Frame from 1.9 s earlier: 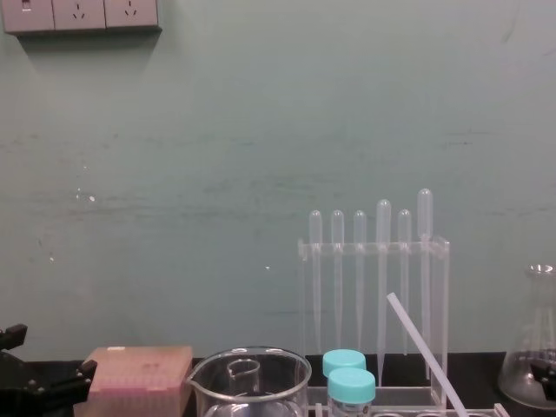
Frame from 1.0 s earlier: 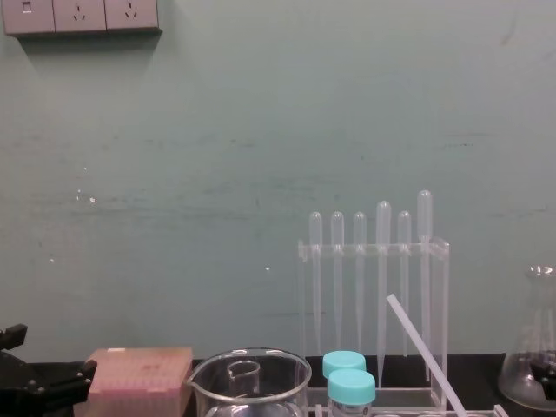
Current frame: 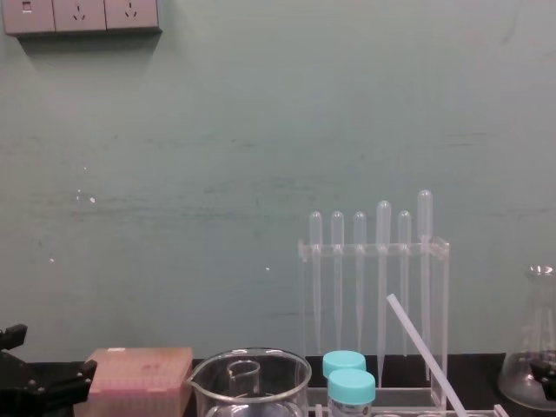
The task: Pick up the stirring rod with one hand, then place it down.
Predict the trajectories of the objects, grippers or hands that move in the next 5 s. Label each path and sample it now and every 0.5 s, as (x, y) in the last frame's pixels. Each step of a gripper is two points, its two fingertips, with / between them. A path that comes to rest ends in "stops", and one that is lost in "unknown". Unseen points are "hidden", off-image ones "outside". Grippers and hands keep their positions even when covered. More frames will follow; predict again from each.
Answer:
white stirring rod: (450, 390) (450, 390) (450, 390) (450, 390) (450, 390) (450, 390) (450, 390) (450, 390) (450, 389) (454, 362) (461, 289)
right gripper: (535, 370)/(554, 335) (535, 370)/(554, 335) (535, 370)/(554, 335) (486, 280)/(542, 237) (406, 284)/(457, 254) (387, 319)/(434, 301) (387, 348)/(430, 337) (395, 346)/(424, 338) (402, 344)/(419, 340) (413, 307)/(428, 304) (426, 222)/(440, 219)

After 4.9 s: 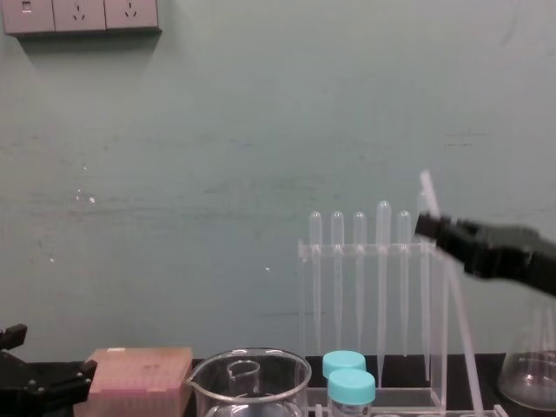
white stirring rod: (457, 292) (475, 276) (486, 264) (485, 262) (485, 261) (485, 261) (485, 261) (485, 260) (482, 268) (472, 296) (457, 345)
right gripper: (421, 225)/(435, 222) (445, 210)/(461, 206) (459, 199)/(476, 195) (458, 196)/(476, 191) (458, 195)/(475, 190) (458, 195)/(475, 190) (458, 195)/(475, 190) (458, 194)/(475, 189) (452, 203)/(470, 198) (438, 236)/(455, 231) (420, 292)/(436, 287)

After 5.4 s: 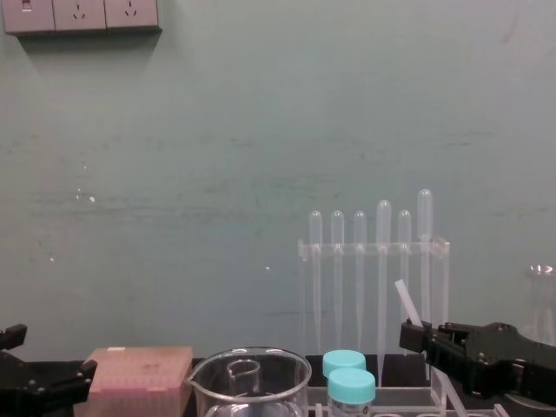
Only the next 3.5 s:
right gripper: (406, 336)/(421, 331) (402, 334)/(418, 324) (394, 338)/(418, 318) (388, 342)/(421, 314) (394, 305)/(434, 277) (437, 280)/(480, 254) (518, 364)/(554, 332) (517, 364)/(554, 332)

